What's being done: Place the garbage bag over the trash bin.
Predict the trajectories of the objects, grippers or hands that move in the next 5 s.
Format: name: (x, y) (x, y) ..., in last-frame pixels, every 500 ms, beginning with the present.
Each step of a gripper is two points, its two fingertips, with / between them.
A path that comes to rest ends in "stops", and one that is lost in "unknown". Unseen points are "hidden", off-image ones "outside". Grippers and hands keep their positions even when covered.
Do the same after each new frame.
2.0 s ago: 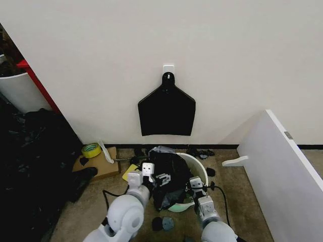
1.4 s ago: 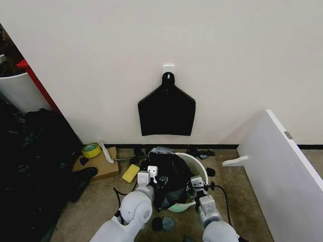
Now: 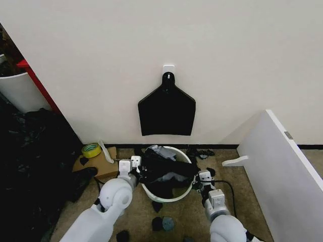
white round trash bin: (167, 174) (165, 178) (161, 178) (159, 179) (158, 181) (158, 181) (159, 182) (159, 183) (160, 183) (160, 180) (160, 178)
robot's left gripper: (145, 166)/(146, 166) (142, 167)/(143, 167) (141, 164)/(141, 164) (135, 164)/(135, 164) (137, 163)/(138, 163) (139, 163)/(139, 163) (139, 164)/(140, 164) (139, 164)/(139, 164) (140, 165)/(140, 165) (139, 165)/(139, 165) (145, 159)/(145, 160)
robot's right gripper: (194, 167)/(194, 167) (203, 161)/(203, 161) (198, 167)/(191, 168) (192, 156)/(176, 169) (185, 154)/(172, 167) (177, 156)/(173, 161) (175, 160)/(175, 160) (177, 158)/(173, 162) (176, 158)/(172, 163) (175, 157)/(175, 157) (184, 154)/(183, 154)

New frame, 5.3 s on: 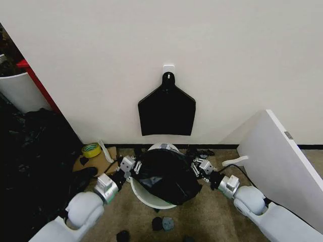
black garbage bag: (167, 174) (165, 167) (162, 160) (158, 156) (158, 153) (160, 154) (162, 155) (161, 155) (162, 156) (163, 158) (164, 160)
white round trash bin: (160, 176) (159, 172) (158, 167) (156, 162) (156, 161) (158, 163) (159, 163) (159, 164) (160, 163) (161, 163) (163, 162)
robot's left gripper: (145, 152)/(145, 152) (143, 142)/(143, 143) (143, 144)/(143, 144) (137, 143)/(138, 143) (137, 142)/(138, 142) (140, 144)/(140, 144) (140, 144)/(140, 144) (140, 144)/(140, 144) (139, 145)/(139, 145) (139, 144)/(140, 144) (139, 141)/(139, 142)
robot's right gripper: (184, 157)/(184, 157) (184, 153)/(182, 156) (197, 142)/(186, 151) (207, 141)/(189, 149) (182, 152)/(164, 170) (177, 154)/(167, 164) (170, 161)/(170, 162) (173, 159)/(171, 161) (174, 160)/(174, 161) (165, 173)/(165, 173) (164, 186)/(164, 186)

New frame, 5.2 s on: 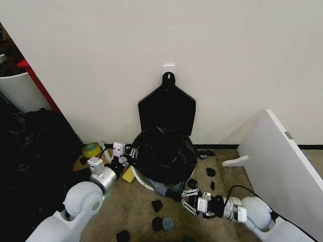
black garbage bag: (165, 160) (168, 161) (175, 163) (177, 161) (176, 158) (176, 156) (171, 153) (166, 150) (169, 154) stops
white round trash bin: (164, 161) (166, 161) (173, 163) (176, 161) (175, 157) (176, 155) (171, 153) (166, 150) (169, 154) stops
robot's left gripper: (140, 142)/(140, 142) (141, 141)/(142, 141) (152, 145)/(152, 145) (155, 149)/(156, 149) (154, 145)/(154, 145) (154, 144)/(154, 144) (148, 140)/(148, 140) (143, 138)/(143, 138) (144, 143)/(145, 143) stops
robot's right gripper: (167, 196)/(167, 196) (172, 199)/(172, 199) (169, 193)/(169, 193) (167, 185)/(167, 185) (161, 188)/(161, 188) (176, 173)/(176, 173) (186, 171)/(185, 174) (192, 183)/(191, 200) (187, 153)/(179, 168) (176, 151)/(174, 152) (169, 145)/(169, 145)

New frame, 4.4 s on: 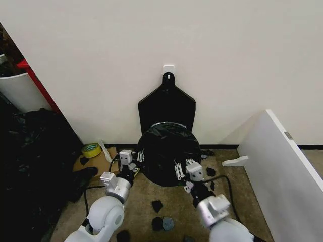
black garbage bag: (169, 154) (169, 155) (169, 157) (170, 159) (171, 160) (172, 160) (172, 160) (175, 160) (173, 160) (173, 162) (174, 163)
white round trash bin: (169, 154) (169, 155) (169, 157) (170, 159) (171, 160) (172, 160) (172, 159) (175, 160) (173, 159) (173, 161) (174, 163)
robot's right gripper: (177, 151)/(173, 153) (171, 146)/(170, 146) (167, 142)/(167, 142) (176, 136)/(175, 136) (166, 146)/(166, 146) (176, 156)/(176, 156) (168, 152)/(168, 152) (167, 158)/(167, 158) (168, 150)/(168, 150) (162, 147)/(162, 147) (167, 138)/(167, 138)

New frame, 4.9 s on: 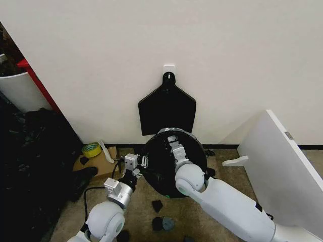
black garbage bag: (174, 163) (174, 162) (174, 161) (171, 158) (163, 155) (154, 154) (150, 152) (146, 150) (143, 150) (148, 160) (156, 178)
white round trash bin: (174, 163) (174, 161) (174, 160) (171, 158) (164, 155) (157, 155) (153, 153) (150, 151) (145, 150) (148, 159) (158, 174)
robot's left gripper: (149, 147)/(149, 147) (148, 146)/(148, 146) (149, 145)/(149, 145) (144, 143)/(145, 143) (145, 152)/(145, 152) (127, 164)/(127, 164) (122, 161)/(123, 161) (126, 160)/(126, 159) (130, 159)/(130, 159) (131, 152)/(131, 152) (144, 160)/(144, 160)
robot's right gripper: (170, 137)/(170, 137) (162, 153)/(162, 153) (173, 159)/(173, 159) (166, 145)/(165, 145) (160, 149)/(148, 166) (188, 140)/(166, 153) (181, 156)/(163, 172) (181, 157)/(165, 172) (189, 157)/(176, 177) (203, 127)/(188, 137) (192, 140)/(179, 156)

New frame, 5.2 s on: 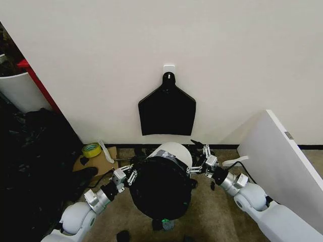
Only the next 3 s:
black garbage bag: (160, 186) (161, 187) (159, 176) (158, 179) (159, 186) stops
white round trash bin: (161, 180) (163, 181) (160, 173) (158, 179) (159, 187) stops
robot's left gripper: (144, 161)/(144, 161) (146, 163)/(147, 163) (140, 155)/(140, 155) (135, 174)/(135, 174) (137, 181)/(140, 181) (126, 176)/(140, 173) (113, 136)/(136, 139)
robot's right gripper: (190, 142)/(178, 158) (194, 138)/(180, 153) (205, 123)/(186, 133) (190, 130)/(170, 145) (188, 133)/(169, 149) (190, 133)/(171, 148) (218, 127)/(195, 133)

